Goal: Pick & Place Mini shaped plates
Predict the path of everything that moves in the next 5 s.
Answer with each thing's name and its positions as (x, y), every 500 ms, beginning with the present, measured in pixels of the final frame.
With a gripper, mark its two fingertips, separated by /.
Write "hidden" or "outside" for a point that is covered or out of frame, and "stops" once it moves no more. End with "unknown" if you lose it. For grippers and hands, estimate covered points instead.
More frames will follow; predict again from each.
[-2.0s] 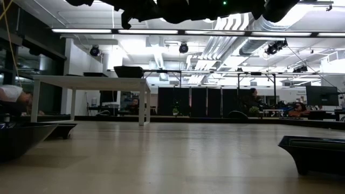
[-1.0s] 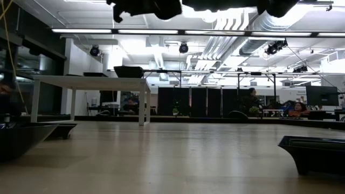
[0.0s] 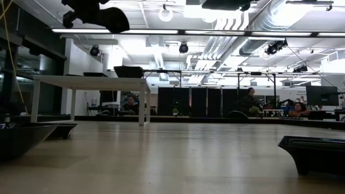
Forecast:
black teardrop-shaped mini plate: (114, 20) (105, 20) (101, 23) (97, 34) (89, 43) (93, 39) (100, 31) (111, 31) (93, 34) (111, 24) (129, 13)
robot's left gripper: (106, 25)/(106, 25) (96, 23)/(96, 23) (93, 26)/(93, 26) (87, 35)/(87, 35) (77, 44)/(77, 44) (76, 45)/(76, 45) (91, 32)/(91, 32) (103, 36)/(103, 36) (91, 38)/(91, 38) (96, 32)/(96, 32) (127, 15)/(127, 15)
robot's right gripper: (202, 7)/(209, 8) (209, 15)/(216, 15) (214, 13)/(221, 13) (213, 13)/(220, 13) (215, 20)/(222, 21) (217, 24)/(222, 25) (219, 25)/(224, 26) (219, 24)/(225, 24) (219, 20)/(224, 23) outside/(223, 3) outside

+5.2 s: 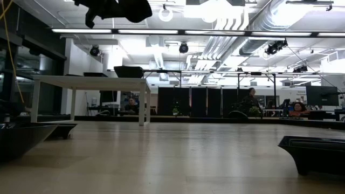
black teardrop-shaped mini plate: (136, 9) (138, 13) (138, 14) (138, 14) (139, 13) (140, 12) (146, 13) (157, 20) (166, 29) (164, 30) (159, 30)
robot's left gripper: (127, 15)/(127, 15) (129, 18)/(129, 18) (129, 18)/(129, 18) (129, 19)/(129, 19) (129, 18)/(129, 18) (132, 13)/(134, 10) (130, 8)/(132, 10) outside/(135, 7) (144, 13)/(139, 26) (151, 21)/(144, 35) (149, 25)/(143, 35)
robot's right gripper: outside outside (149, 3)/(153, 5) (146, 7)/(149, 8) (149, 6)/(149, 6) (147, 5)/(147, 5) (158, 15)/(158, 15) (162, 17)/(162, 17) (174, 32)/(174, 32) (176, 36)/(176, 36) (169, 34)/(169, 34)

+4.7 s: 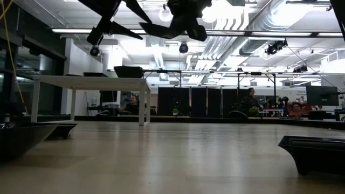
black teardrop-shaped mini plate: (160, 30) (158, 30) (156, 29) (155, 29) (145, 27) (121, 18) (89, 42) (81, 56) (79, 63) (79, 68) (80, 69)
robot's left gripper: (151, 23)/(142, 37) (148, 27)/(144, 33) (146, 30)/(146, 31) (146, 31)/(146, 31) (141, 30)/(141, 30) (124, 19)/(124, 19) (96, 40)/(96, 40) (89, 56)/(89, 56) (85, 64)/(85, 64) (84, 66)/(84, 66) (84, 69)/(84, 69)
robot's right gripper: (171, 35)/(171, 35) (169, 34)/(169, 34) (169, 33)/(169, 33) (164, 24)/(167, 31) (177, 4)/(182, 18) (205, 4)/(210, 14) (213, 6)/(217, 15) (214, 6)/(218, 15) stops

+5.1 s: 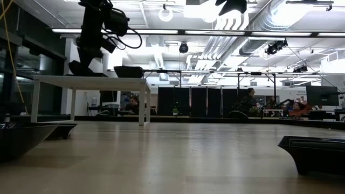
black teardrop-shaped mini plate: (81, 69) (82, 69) (82, 69) (77, 71) (75, 75) stops
robot's left gripper: (84, 69)/(84, 69) (83, 69)/(83, 69) (83, 69)/(83, 69) (79, 69)/(80, 70) (81, 71)/(82, 72) (80, 65)/(81, 66) (86, 50)/(86, 51) (92, 34)/(92, 34) (99, 24)/(98, 23) (102, 7)/(102, 5) (100, 19)/(100, 15)
robot's right gripper: (216, 6)/(219, 15) (216, 6)/(219, 15) (217, 7)/(220, 16) (217, 6)/(220, 16) (217, 6)/(220, 16) (217, 6)/(220, 16) (218, 7)/(221, 17) (227, 4)/(228, 14) outside (249, 0)/(245, 16) outside/(274, 16)

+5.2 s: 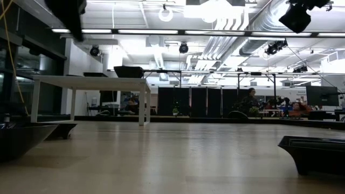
robot's left gripper: (82, 40)/(81, 37) (65, 69)/(62, 69) (34, 104)/(29, 104) (28, 115)/(23, 115) (48, 115)/(44, 115) (52, 117)/(48, 116) (51, 119)/(47, 119) (48, 121)/(45, 121) (51, 121)/(47, 121) (49, 125)/(45, 125) (46, 125)/(44, 125)
robot's right gripper: (288, 4)/(279, 21) (293, 8)/(283, 25) stops

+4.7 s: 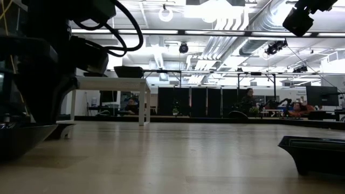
black square mini plate: (51, 131) (50, 131) (51, 121) (92, 63) (111, 43) (106, 51) (101, 60) (99, 69) (97, 71) stops
robot's left gripper: (49, 125)/(45, 125) (45, 125)/(45, 125) (48, 108)/(48, 108) (84, 51)/(84, 51) (100, 37)/(100, 37) (99, 48)/(99, 48) (92, 57)/(92, 57) (91, 64)/(91, 64) stops
robot's right gripper: (294, 9)/(284, 26) (294, 9)/(284, 26) (294, 10)/(284, 27) (296, 11)/(285, 28) (298, 12)/(286, 29) (298, 13)/(287, 30) (290, 20)/(283, 35) (288, 23)/(282, 37) stops

